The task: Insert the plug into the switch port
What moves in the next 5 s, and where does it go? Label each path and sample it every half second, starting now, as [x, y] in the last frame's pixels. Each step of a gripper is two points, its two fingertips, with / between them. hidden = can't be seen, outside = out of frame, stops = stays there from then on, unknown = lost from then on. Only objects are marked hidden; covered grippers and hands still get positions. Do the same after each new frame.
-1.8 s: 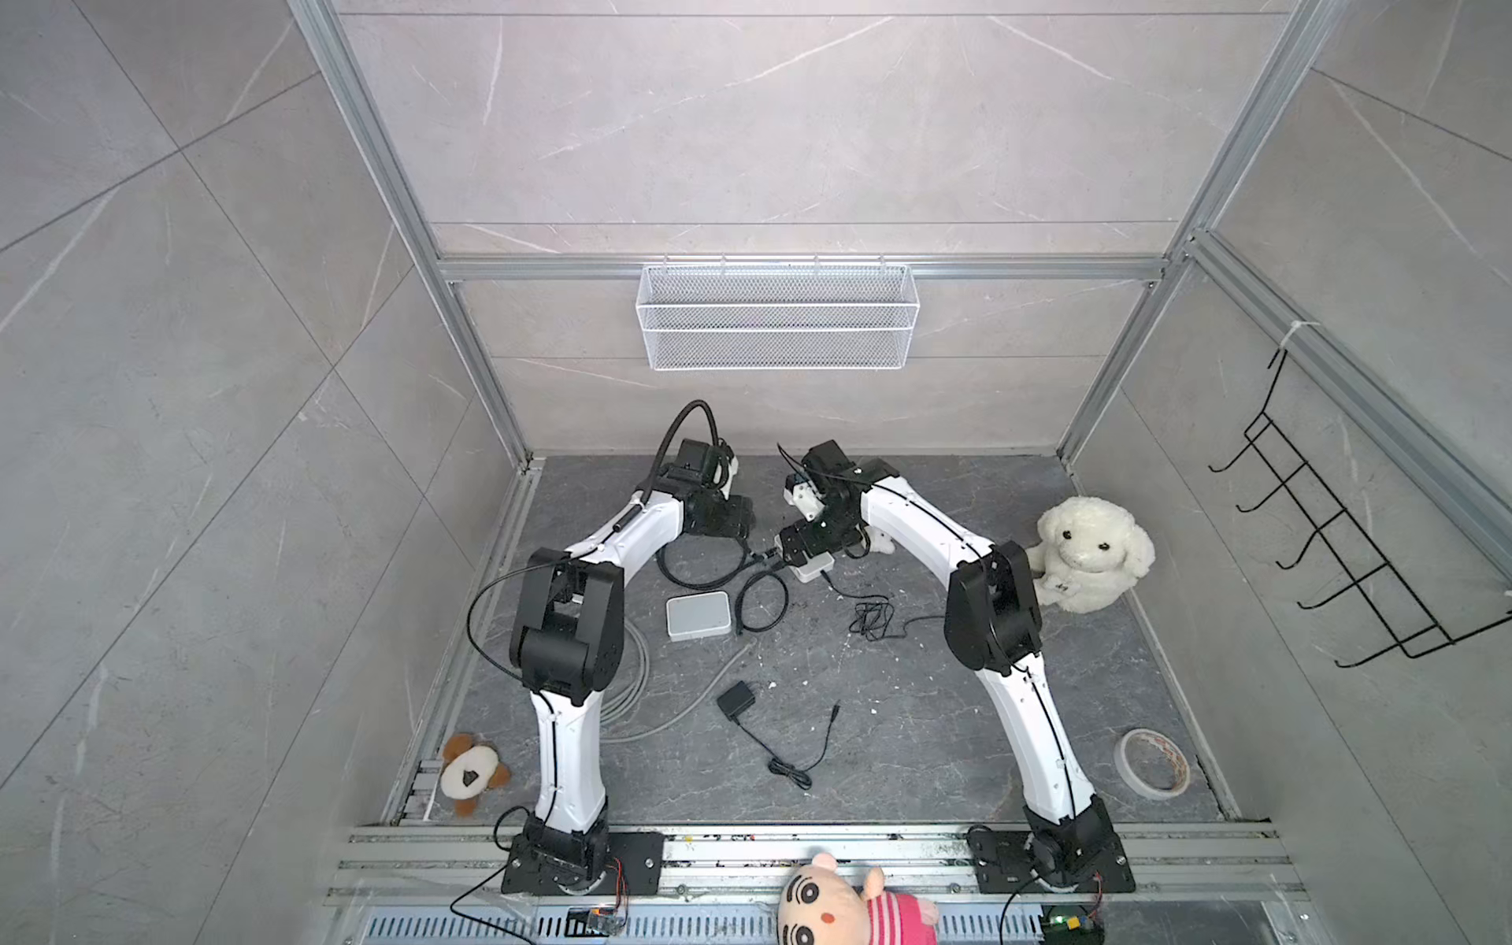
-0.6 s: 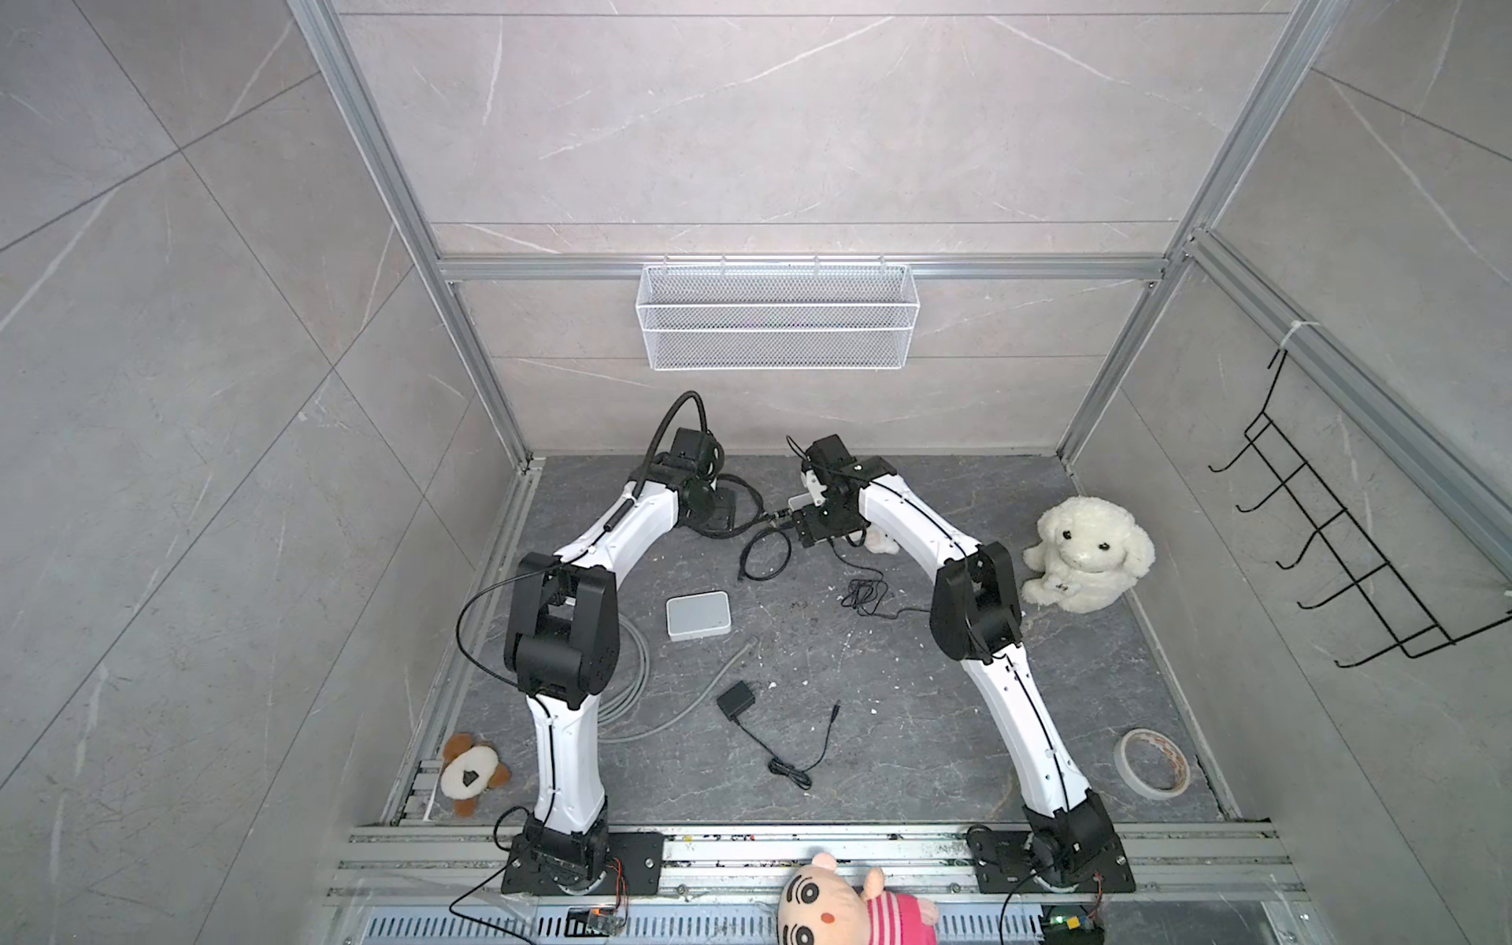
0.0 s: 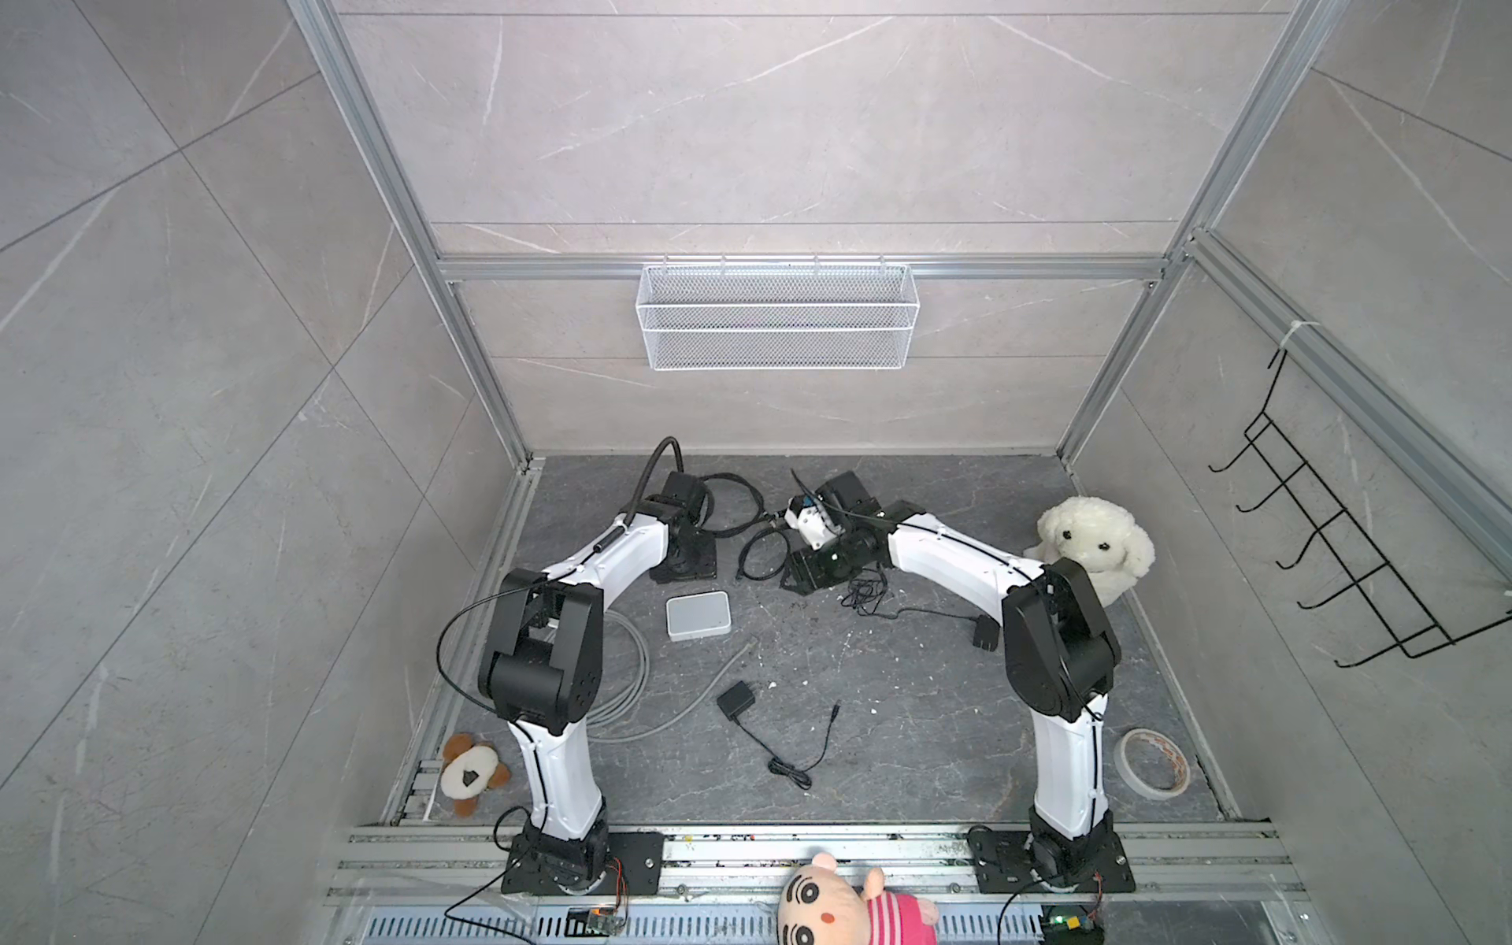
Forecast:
white network switch: [699, 617] [699, 617] [699, 617] [699, 617] [735, 615] [757, 617] [760, 616] [759, 616] [762, 622] [770, 624] [775, 624]
robot's left gripper: [680, 572]/[708, 569] [697, 614]/[722, 612] [670, 620]/[708, 607] [660, 612]/[694, 601] [708, 599]/[735, 596] [738, 592]/[765, 591] [748, 564]/[775, 563] [756, 571]/[783, 570] [750, 593]/[777, 593] [755, 606]/[783, 606] [776, 608]/[803, 605]
robot's right gripper: [784, 586]/[812, 577] [779, 619]/[801, 616] [773, 616]/[798, 615] [751, 612]/[776, 613] [783, 635]/[810, 638] [802, 642]/[830, 645] [773, 645]/[794, 651] [766, 641]/[786, 649] [764, 638]/[784, 646] [776, 617]/[795, 627] [795, 609]/[813, 620]

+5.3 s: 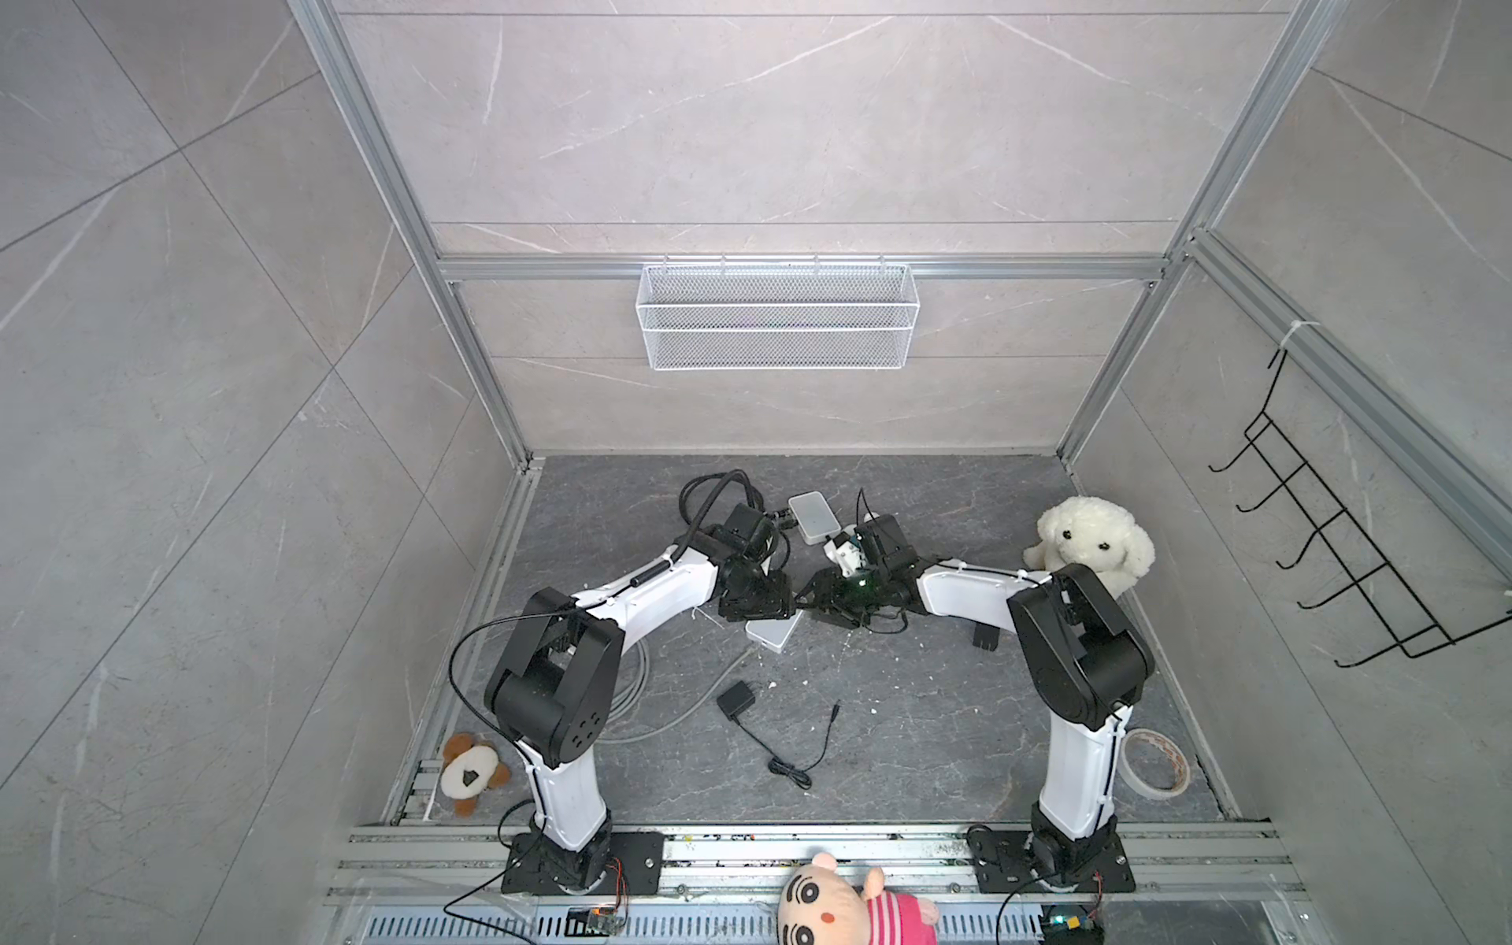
robot's left gripper: [762, 611]/[793, 609] [752, 628]/[784, 627] [740, 620]/[775, 618] [746, 633]/[779, 630] [770, 637]/[802, 633] [722, 619]/[756, 612] [701, 634]/[736, 624] [699, 641]/[734, 631] [698, 638]/[733, 628] [697, 634]/[732, 625] [741, 616]/[775, 608]
robot's right gripper: [793, 604]/[812, 615] [786, 604]/[805, 616] [781, 601]/[800, 614] [778, 596]/[797, 609] [783, 592]/[803, 605] [846, 652]/[870, 656] [838, 725]/[861, 725] [823, 725]/[843, 726] [818, 714]/[838, 715] [822, 718]/[830, 718] [833, 674]/[835, 673]

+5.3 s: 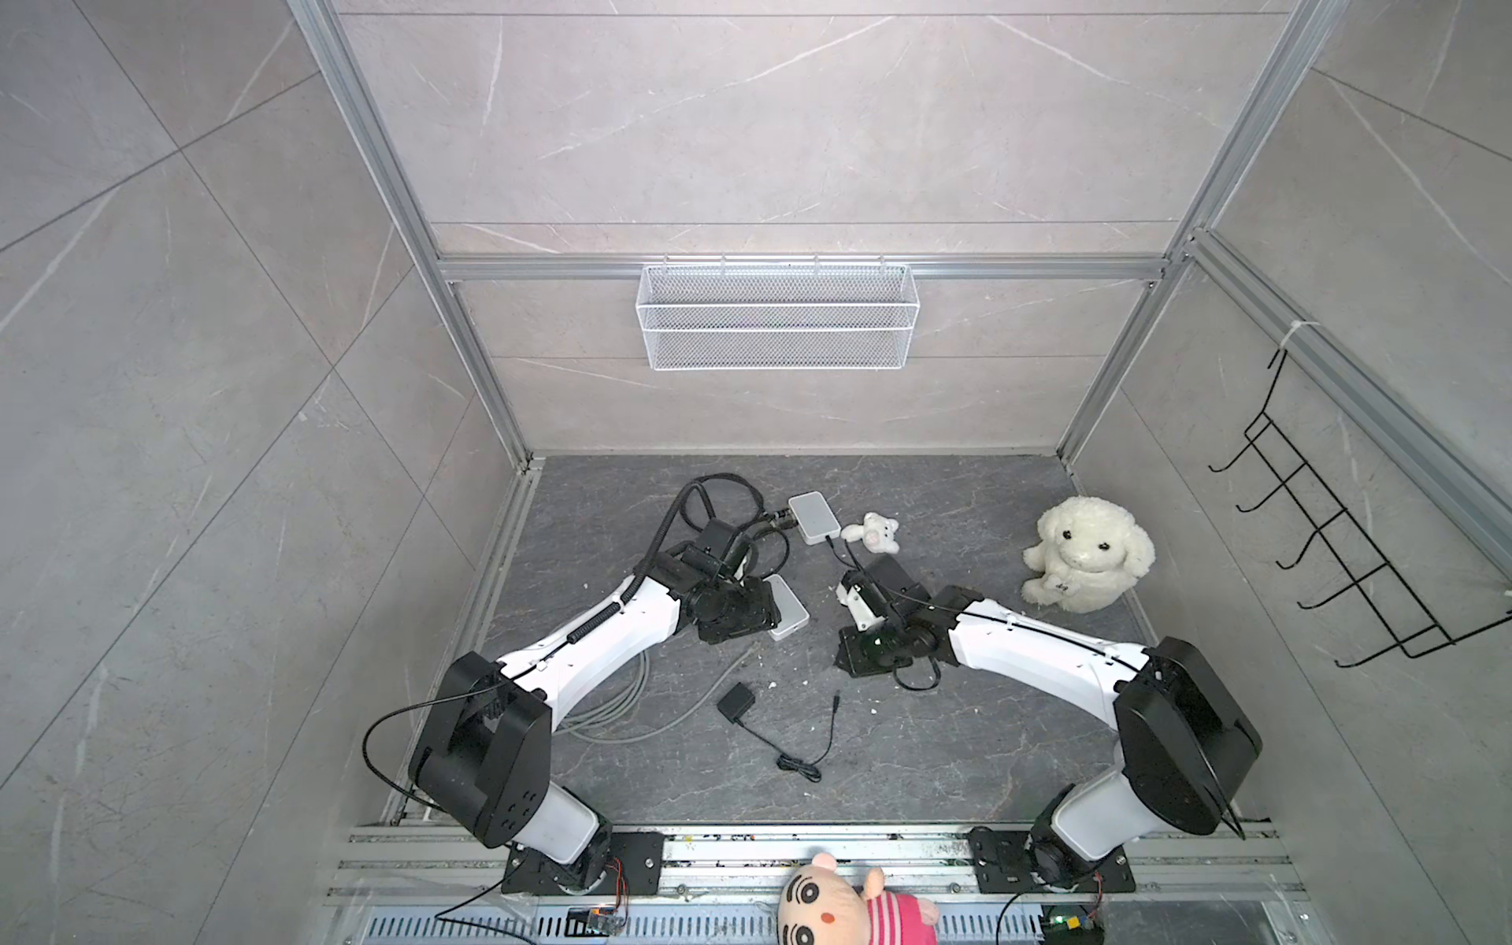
robot's left gripper: [743, 626]/[777, 616] [738, 633]/[773, 623] [740, 628]/[775, 619] [742, 618]/[777, 609] [753, 628]/[786, 618] [758, 656]/[789, 641] [759, 644]/[790, 629] [753, 638]/[785, 625] [766, 646]/[794, 627] [759, 641]/[787, 622] [764, 632]/[792, 614]
robot's right gripper: [837, 664]/[848, 662] [837, 715]/[850, 714] [834, 706]/[848, 706] [835, 711]/[844, 711] [829, 690]/[831, 689] [830, 683]/[844, 679] [835, 701]/[848, 700] [835, 696]/[839, 696] [817, 657]/[819, 656] [838, 672]/[858, 668] [837, 684]/[855, 682]

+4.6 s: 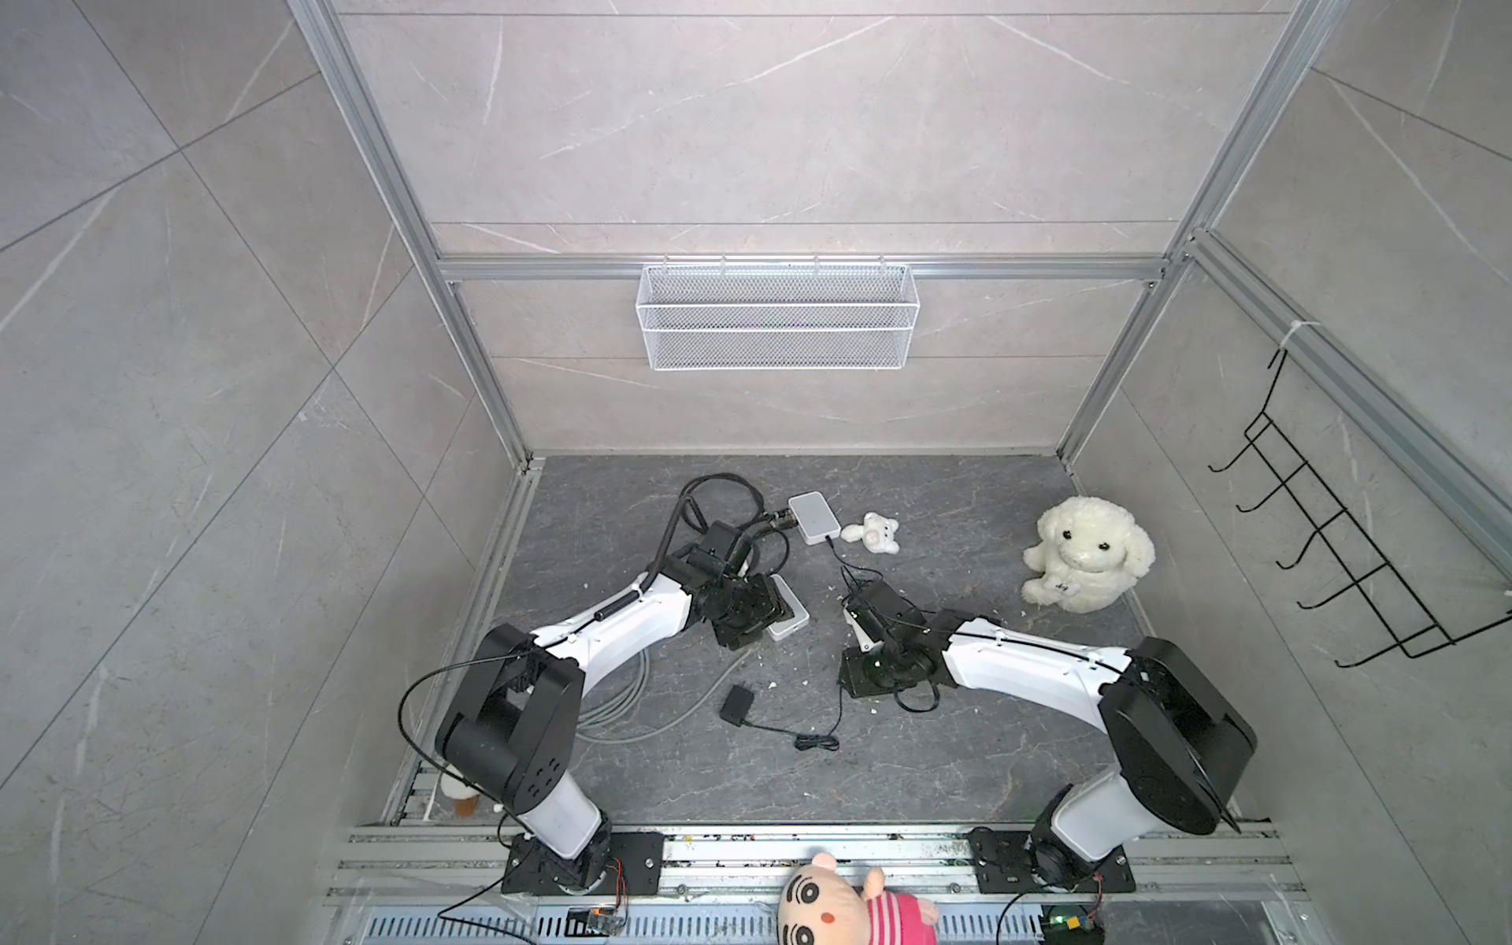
robot's right gripper: [841, 681]/[862, 679] [836, 681]/[850, 679] [844, 680]/[847, 679] [820, 671]/[824, 668] [846, 689]/[860, 685] [838, 675]/[852, 672] [839, 677]/[852, 675] [844, 679]/[848, 678] [823, 682]/[826, 681] [804, 675]/[806, 674] [825, 670]/[839, 666]

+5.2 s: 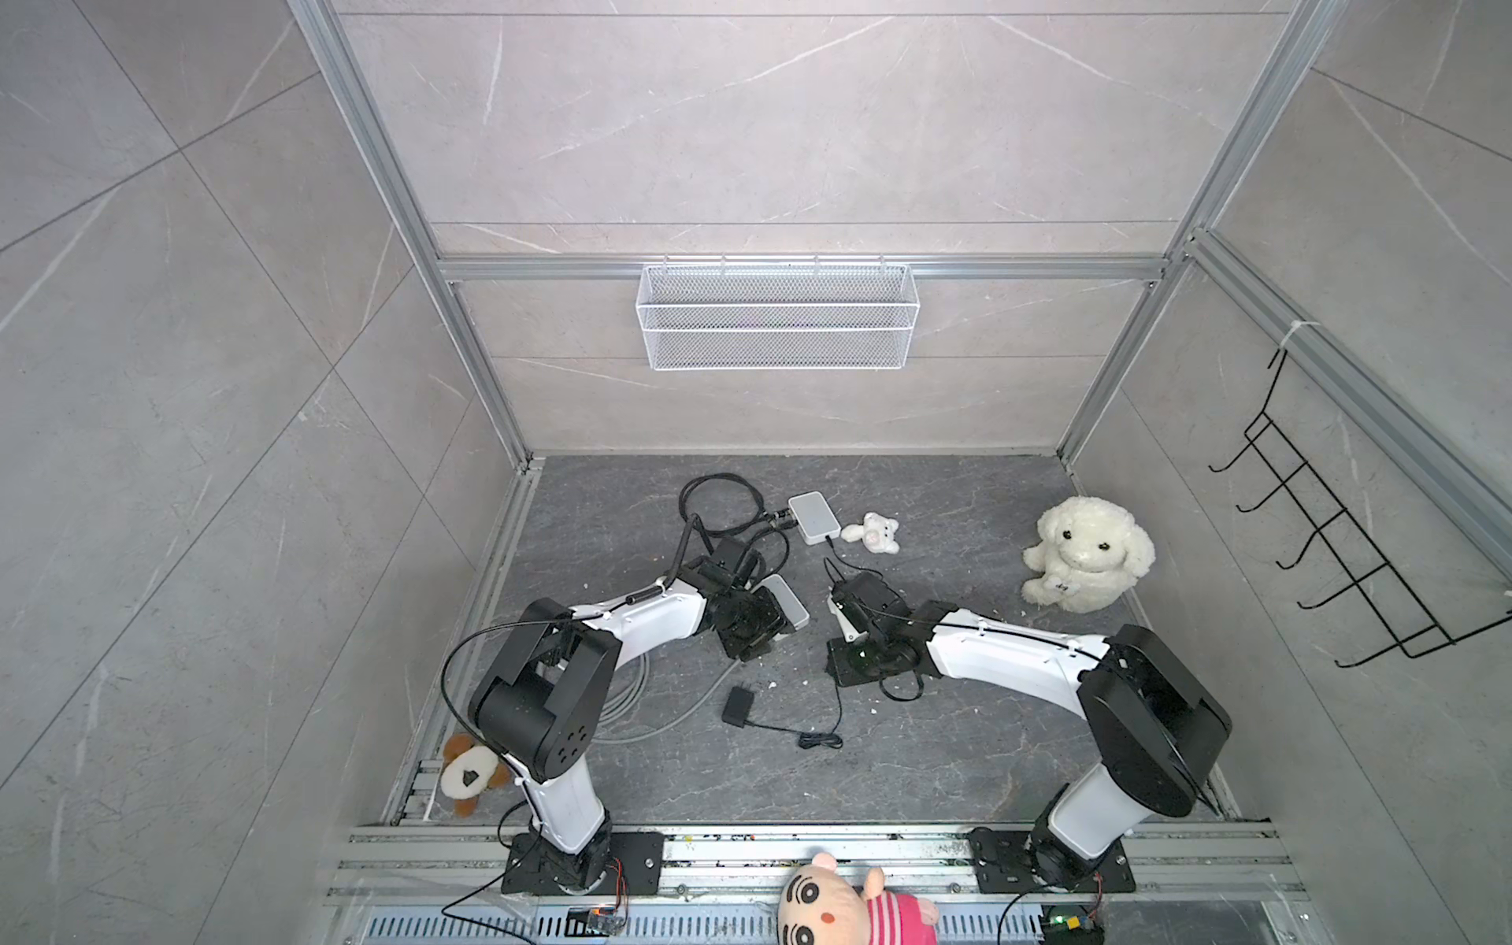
robot's right gripper: [829, 670]/[844, 667] [829, 672]/[837, 670] [819, 670]/[822, 669] [801, 664]/[804, 663] [801, 656]/[804, 655] stops

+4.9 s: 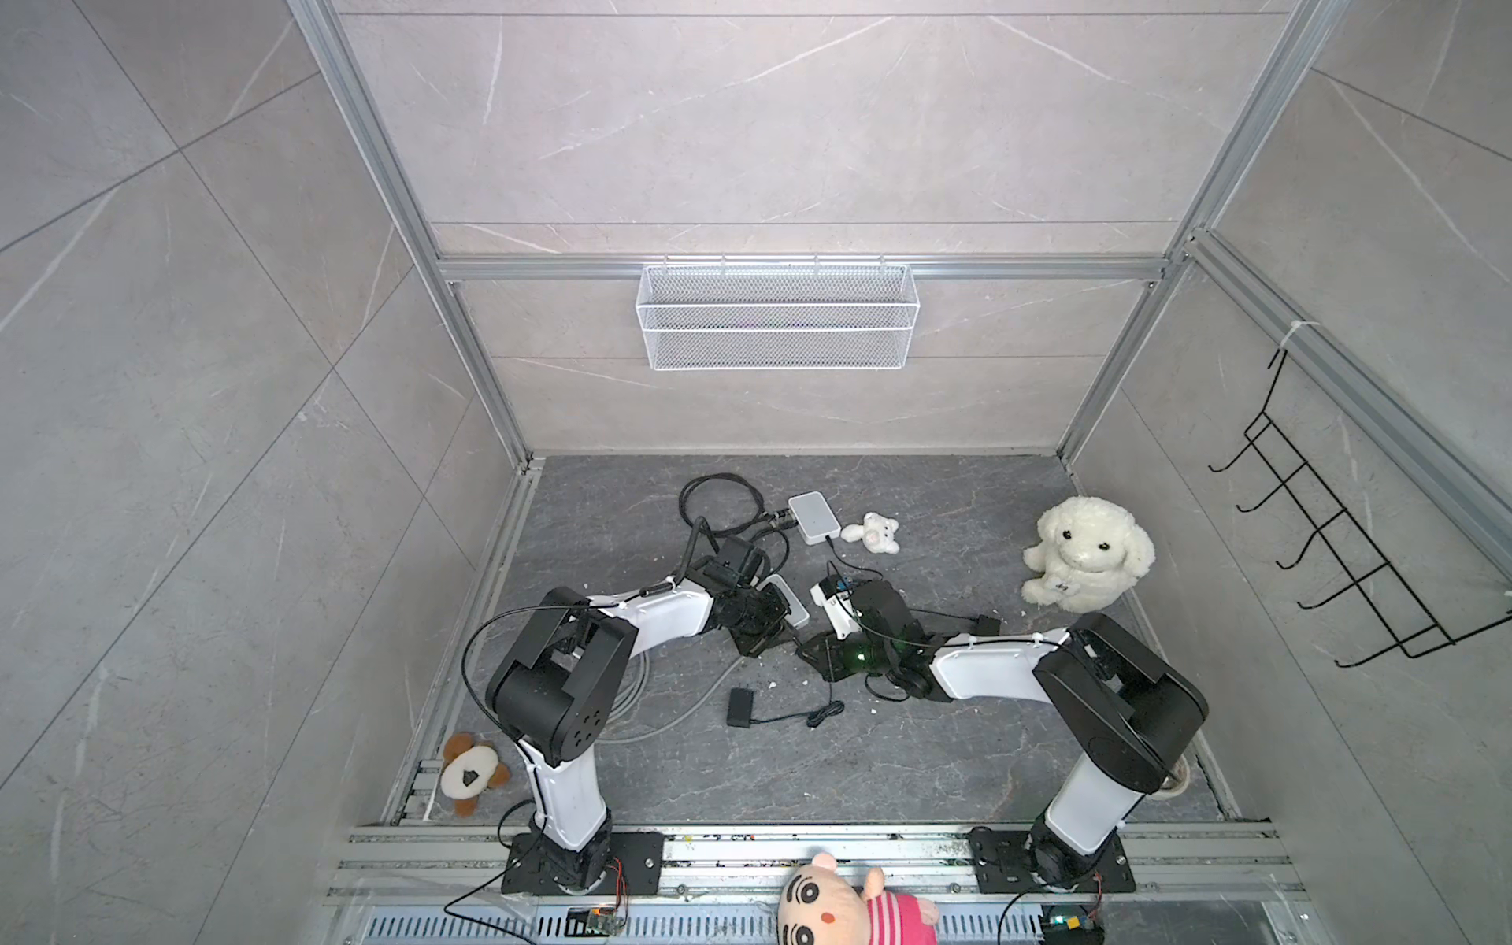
robot's left gripper: [795, 635]/[796, 634] [795, 634]/[796, 633] [793, 633]/[796, 630] [739, 579]/[757, 567] [746, 562]/[765, 560] [758, 574]/[776, 574] [764, 580]/[781, 581] stops

